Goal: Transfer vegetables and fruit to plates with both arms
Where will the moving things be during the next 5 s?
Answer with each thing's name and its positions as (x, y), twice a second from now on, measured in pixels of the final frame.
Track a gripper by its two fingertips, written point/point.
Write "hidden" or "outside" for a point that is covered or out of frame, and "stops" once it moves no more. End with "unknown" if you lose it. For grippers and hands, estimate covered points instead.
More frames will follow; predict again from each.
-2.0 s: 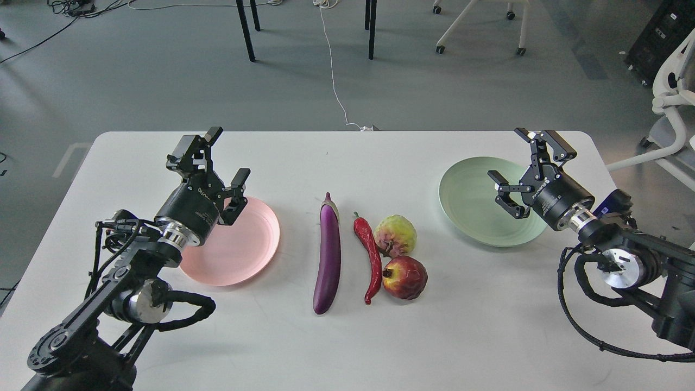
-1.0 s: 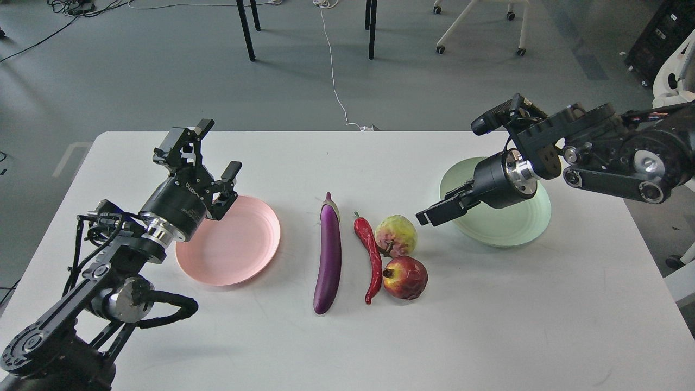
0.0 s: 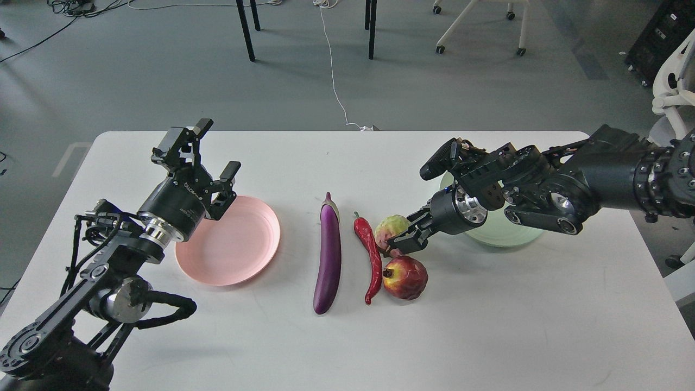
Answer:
yellow-green peach: (394, 236) (408, 203) (508, 162) (531, 188) hidden (518, 179) (507, 178) hidden hidden (507, 178) (505, 178)
dark red pomegranate: (405, 278) (405, 278) (405, 278) (405, 278) (405, 278) (405, 278) (404, 277) (412, 235) (440, 202) (468, 182) (465, 202)
robot's left gripper: (213, 123)/(241, 162) (212, 120)/(240, 160) (214, 120)/(243, 159) (216, 117)/(245, 157) (215, 118)/(244, 158) (214, 118)/(243, 158) (211, 118)/(239, 158) (208, 118)/(236, 158) (208, 117)/(235, 158) (192, 107)/(218, 149) (252, 118)/(258, 155)
robot's right gripper: (393, 243)/(408, 227) (414, 205)/(427, 193) (506, 172)/(526, 152) (483, 171)/(511, 144) (418, 236)/(444, 211) (411, 274)/(433, 245) (392, 287)/(405, 265) (401, 249)/(412, 234) (481, 193)/(497, 173) (471, 149)/(504, 130) (522, 89)/(525, 124)

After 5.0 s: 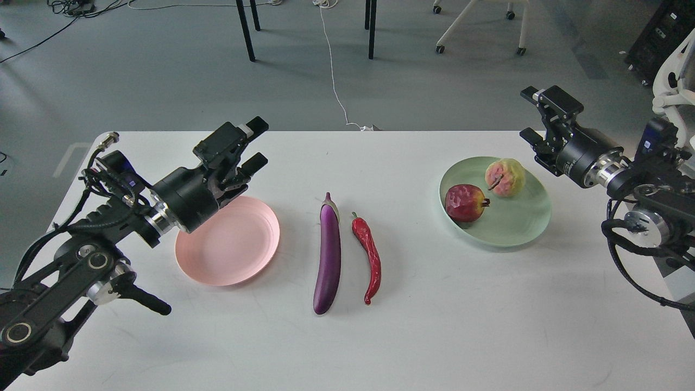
red chili pepper: (370, 256) (370, 256) (370, 256) (370, 256) (371, 256) (374, 252) (352, 238) (273, 211) (217, 233) (223, 236) (234, 237)
robot's left gripper: (256, 120)/(261, 157) (393, 208)/(356, 202) (391, 244)/(352, 232) (392, 248)/(352, 239) (396, 257)/(365, 251) (378, 252)/(375, 251) (398, 232)/(394, 232) (298, 199)/(295, 199) (232, 225)/(196, 227) (290, 199)/(252, 199) (358, 238)/(322, 225)
robot's right gripper: (523, 89)/(525, 125) (564, 120)/(533, 159) (570, 116)/(538, 156) (570, 115)/(538, 155) (570, 116)/(538, 156) (569, 118)/(537, 158) (570, 118)/(538, 158) (569, 119)/(537, 158) (565, 120)/(534, 159) (568, 121)/(537, 160) (571, 127)/(540, 167)

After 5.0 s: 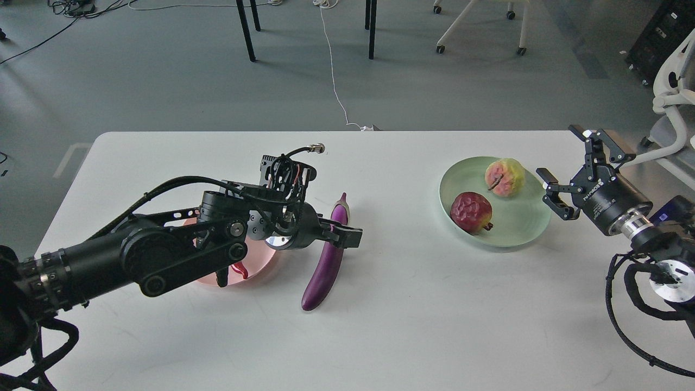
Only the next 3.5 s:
red chili pepper: (235, 237) (235, 237) (235, 237) (235, 237) (236, 236) (238, 236) (248, 237) (249, 237)
purple eggplant: (330, 254) (330, 254) (328, 246) (216, 189) (204, 216) (217, 239) stops
robot's left gripper: (358, 238)/(321, 225) (352, 252)/(326, 244) (334, 244)/(330, 242) (222, 182)/(216, 183) (212, 222)/(205, 224) (228, 221)/(189, 230) (260, 116)/(251, 153) (223, 85)/(245, 128)
robot's right gripper: (571, 128)/(540, 167) (570, 130)/(540, 169) (568, 131)/(538, 170) (561, 132)/(531, 171) (561, 133)/(531, 172) (561, 133)/(531, 172) (559, 104)/(527, 145) (527, 65)/(493, 109)

